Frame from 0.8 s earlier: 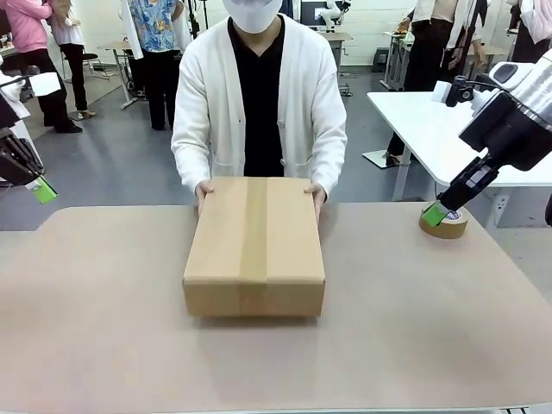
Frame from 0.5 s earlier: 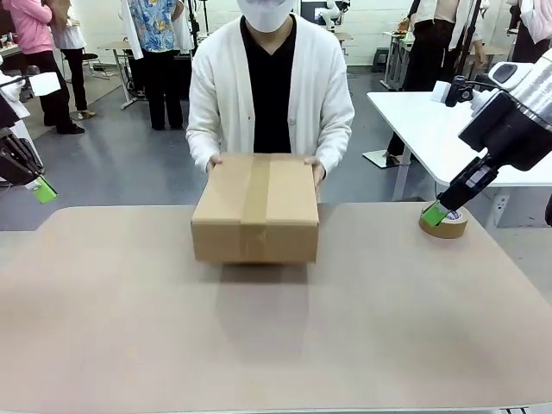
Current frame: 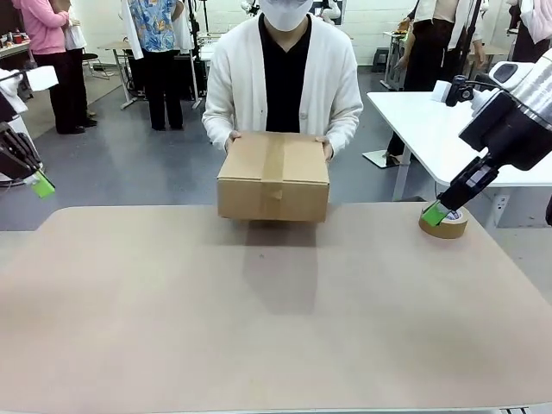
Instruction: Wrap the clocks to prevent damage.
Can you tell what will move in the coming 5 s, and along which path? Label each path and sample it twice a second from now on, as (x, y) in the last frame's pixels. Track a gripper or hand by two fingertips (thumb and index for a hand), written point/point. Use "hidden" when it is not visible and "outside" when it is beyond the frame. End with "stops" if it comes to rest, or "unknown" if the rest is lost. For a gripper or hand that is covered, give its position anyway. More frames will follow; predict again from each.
taped cardboard box: (274, 179) (327, 158) (383, 134) (418, 120) (461, 124) (478, 130) (486, 135) stops
hand on the left: (241, 135)/(229, 154) (276, 129)/(280, 149) (333, 119)/(351, 136) (386, 112)/(408, 125) (442, 117)/(462, 129) (466, 127)/(480, 139) (479, 136)/(486, 148) stops
hand on the right: (316, 139)/(326, 159) (331, 122)/(343, 132) (355, 105)/(369, 109) (372, 98)/(386, 100) (408, 100)/(422, 103) (425, 107)/(438, 110) (433, 114)/(446, 116) (431, 116)/(444, 118) (430, 117)/(442, 120) (429, 118)/(441, 122) outside
robot's left gripper: (47, 193)/(50, 189) (29, 167)/(35, 156) (18, 175)/(28, 156) (18, 175)/(30, 154) (19, 174)/(30, 153) (12, 161)/(29, 140) outside outside stops
robot's right gripper: (432, 220)/(430, 221) (490, 201)/(483, 210) (496, 211)/(487, 226) (495, 213)/(486, 229) (496, 215)/(487, 230) (505, 185)/(504, 196) (540, 131)/outside outside outside outside outside

